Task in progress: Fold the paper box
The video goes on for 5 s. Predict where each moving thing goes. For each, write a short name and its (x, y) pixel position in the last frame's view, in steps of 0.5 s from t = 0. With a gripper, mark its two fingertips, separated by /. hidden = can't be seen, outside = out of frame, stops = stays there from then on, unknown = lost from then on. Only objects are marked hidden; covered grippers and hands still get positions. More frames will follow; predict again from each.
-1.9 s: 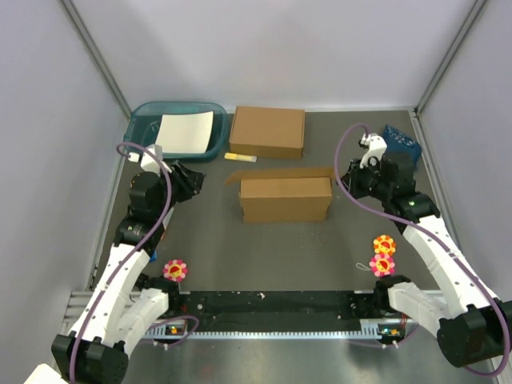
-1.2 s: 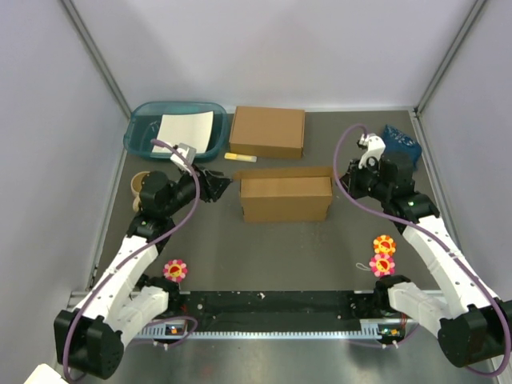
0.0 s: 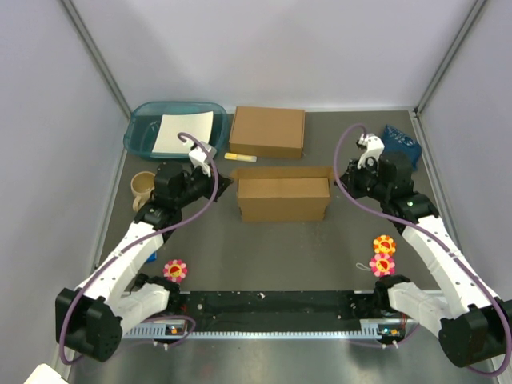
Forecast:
robot's right gripper: (335, 181)/(335, 181) (331, 179)/(331, 179) (325, 179)/(325, 179) (325, 178)/(325, 178) (325, 179)/(325, 179) (326, 180)/(326, 180) (329, 179)/(329, 179) (327, 181)/(327, 181) stops

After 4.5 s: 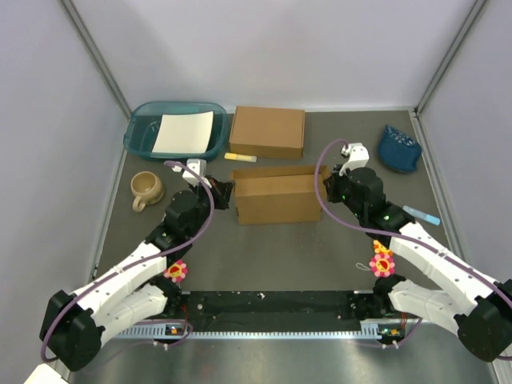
robot's left gripper: (233, 182)/(233, 182) (235, 181)/(235, 181) (234, 184)/(234, 184) (234, 184)/(234, 184) (234, 183)/(234, 183) (234, 184)/(234, 184) (235, 184)/(235, 184) (232, 187)/(236, 187) (220, 194)/(233, 194) (223, 180)/(235, 180) (227, 182)/(231, 183)
robot's right gripper: (325, 181)/(325, 181) (324, 181)/(324, 181) (324, 183)/(325, 182) (317, 187)/(328, 185) (324, 184)/(336, 182) (328, 177)/(328, 177) (328, 179)/(328, 179) (328, 181)/(328, 181) stops

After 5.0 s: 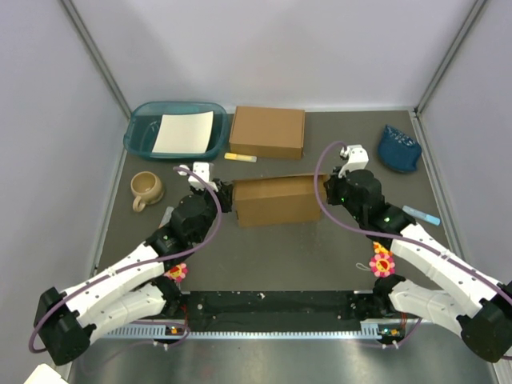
robot's left gripper: (227, 182)/(231, 183) (233, 184)/(233, 184) (234, 186)/(234, 186) (235, 188)/(235, 188) (237, 186)/(237, 186) (239, 186)/(239, 186) stops
robot's right gripper: (325, 183)/(325, 183) (325, 183)/(325, 183) (326, 183)/(326, 183) (326, 185)/(326, 185) (328, 186)/(328, 186) (328, 189)/(336, 188) (329, 184)/(338, 183) (334, 180)/(336, 180) (334, 183)/(334, 183) (331, 188)/(338, 188) (342, 175)/(344, 175)

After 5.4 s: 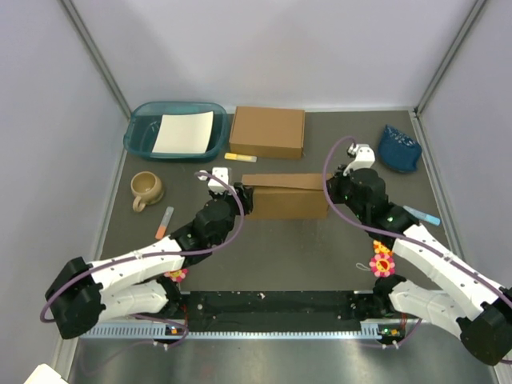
brown cardboard box: (286, 196) (284, 197) (283, 197) (284, 197) (284, 198) (283, 198) (282, 205) (279, 216) (278, 224) (278, 220) (278, 216)
robot's left gripper: (240, 188)/(251, 189) (236, 200)/(249, 205) (222, 193)/(235, 197) (248, 172)/(248, 172) (254, 187)/(254, 187) (237, 168)/(237, 168) (247, 193)/(247, 193) (242, 218)/(246, 219) (223, 219)/(233, 219) (217, 216)/(229, 213) (228, 214)/(239, 211)
robot's right gripper: (326, 181)/(326, 181) (324, 174)/(324, 174) (323, 172)/(323, 172) (323, 174)/(323, 174) (323, 178)/(323, 178) (323, 177)/(323, 177) (323, 179)/(323, 179) (330, 210)/(332, 210) (331, 218)/(341, 218) (318, 222)/(328, 224) (314, 204)/(323, 208)

